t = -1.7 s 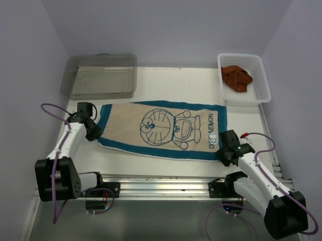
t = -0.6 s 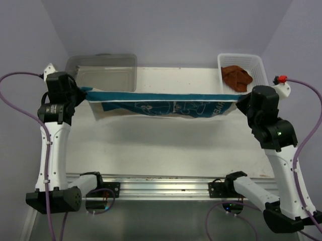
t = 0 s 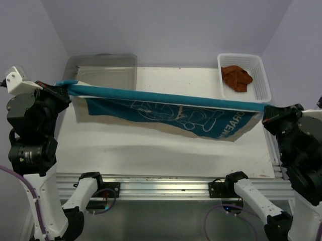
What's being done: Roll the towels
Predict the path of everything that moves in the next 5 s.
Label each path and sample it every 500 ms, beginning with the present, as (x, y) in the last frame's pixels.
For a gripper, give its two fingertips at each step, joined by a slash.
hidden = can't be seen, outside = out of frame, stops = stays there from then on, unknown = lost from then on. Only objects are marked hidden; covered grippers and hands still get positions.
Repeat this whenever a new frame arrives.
beige and teal Doraemon towel: (165, 111) (166, 126) (165, 132) (164, 132) (163, 134) (163, 135) stops
robot's left gripper: (64, 85)/(64, 85) (68, 94)/(68, 94) (93, 119)/(93, 119) (98, 121)/(98, 121) (99, 131)/(99, 131) (101, 135)/(101, 135) (99, 133)/(99, 133) (99, 138)/(99, 138) (95, 147)/(107, 138) (90, 131)/(103, 122) (102, 131)/(111, 124)
robot's right gripper: (269, 105)/(269, 105) (265, 109)/(265, 109) (229, 102)/(229, 102) (220, 101)/(220, 101) (223, 121)/(223, 121) (222, 139)/(222, 139) (227, 138)/(227, 138) (227, 145)/(227, 145) (224, 145)/(229, 149) (225, 135)/(234, 140) (220, 128)/(220, 128)

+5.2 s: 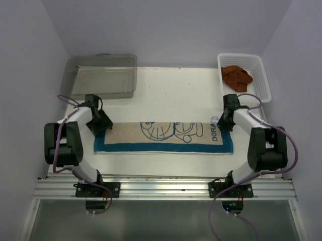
beige and teal Doraemon towel: (164, 138) (164, 138) (164, 138) (164, 138) (165, 138) (163, 137) (160, 136) (161, 136) (160, 135) (153, 135) (164, 132)
robot's left gripper: (102, 135)/(111, 129) (96, 128)/(105, 121) (108, 127)/(118, 122) (108, 127)/(118, 123) (108, 128)/(118, 123) (109, 130)/(119, 125) (102, 136)/(111, 131) (110, 138)/(119, 134) (117, 135)/(126, 130) (106, 137)/(115, 131) (112, 140)/(121, 137)
robot's right gripper: (221, 130)/(221, 130) (228, 124)/(229, 125) (229, 126)/(236, 130) (227, 134)/(234, 138) (229, 136)/(230, 136) (226, 127)/(226, 127) (205, 116)/(206, 116) (202, 116)/(202, 116) (196, 111)/(196, 111) (177, 115)/(178, 115) (212, 102)/(212, 102)

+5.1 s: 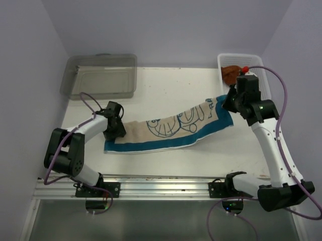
beige and teal Doraemon towel: (171, 130) (182, 132) (172, 133) (162, 136) (155, 137) (153, 138) stops
robot's left gripper: (114, 140)/(123, 136) (126, 139)/(136, 136) (122, 135)/(132, 131) (116, 141)/(125, 137) (114, 142)/(124, 138) (115, 142)/(124, 138) (115, 142)/(124, 138) (114, 141)/(124, 136) (109, 144)/(119, 139) (98, 137)/(109, 131) (107, 133)/(116, 129)
robot's right gripper: (223, 103)/(224, 104) (234, 107)/(234, 107) (210, 109)/(210, 109) (179, 118)/(179, 118) (155, 123)/(156, 123) (144, 120)/(144, 120) (136, 125)/(136, 125) (128, 125)/(129, 125) (126, 129)/(127, 129) (116, 130)/(124, 127) (161, 126)/(167, 125)

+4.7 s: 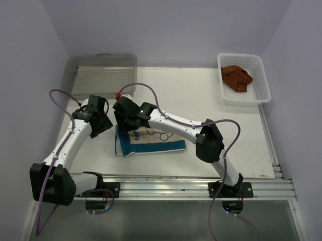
beige and teal Doraemon towel: (150, 138) (150, 138) (150, 138) (150, 138) (149, 137) (148, 137) (148, 137) (147, 136) (146, 136) (154, 143) (164, 139)
robot's left gripper: (97, 135)/(108, 128) (113, 135)/(122, 132) (118, 139)/(121, 138) (120, 135)/(120, 135) (114, 134)/(117, 133) (119, 121)/(122, 120) (127, 129)/(129, 128) (124, 126)/(126, 126) (119, 126)/(121, 125) (141, 118)/(143, 118) (165, 105)/(167, 105)
robot's right gripper: (121, 130)/(128, 128) (169, 129)/(175, 129) (168, 130)/(174, 130) (168, 130)/(174, 130) (168, 130)/(174, 130) (172, 126)/(174, 126) (173, 124)/(174, 124) (173, 126)/(174, 125) (175, 127)/(176, 127) (184, 152)/(184, 151) (186, 151)/(188, 150)

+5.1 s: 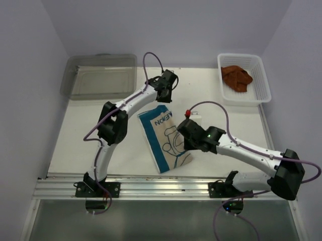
beige and teal Doraemon towel: (165, 139) (165, 139) (168, 138) (164, 132) (163, 129) stops
robot's left gripper: (165, 101)/(167, 102) (147, 112)/(149, 112) (146, 126)/(147, 126) (149, 112)/(150, 112) (140, 116)/(142, 116) (132, 150)/(141, 149) (135, 153)/(145, 151) (135, 148)/(142, 147) (132, 146)/(140, 145) stops
robot's right gripper: (186, 145)/(188, 144) (168, 116)/(169, 116) (174, 119)/(175, 119) (178, 114)/(179, 114) (182, 112)/(183, 112) (179, 150)/(184, 149) (172, 154)/(178, 154) (171, 156)/(178, 153) (168, 156)/(174, 149) (167, 159)/(172, 152) (169, 155)/(169, 155)

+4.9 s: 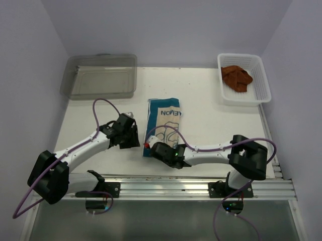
robot's left gripper: (131, 146)/(139, 145) (135, 142)/(141, 141) (150, 144)/(150, 144) (152, 144)/(152, 144) (150, 136)/(150, 136) (148, 137)/(148, 137) (150, 141)/(150, 141) (152, 137)/(152, 137) (150, 144)/(150, 144) (152, 149)/(152, 149) (152, 149)/(152, 149)
robot's right gripper: (169, 156)/(169, 156) (168, 151)/(169, 151) (169, 151)/(169, 151) (169, 145)/(169, 145) (166, 145)/(166, 145) (166, 143)/(166, 143) (170, 148)/(175, 144) (173, 147)/(173, 147) (170, 145)/(170, 145) (164, 151)/(164, 151) (174, 148)/(174, 148)

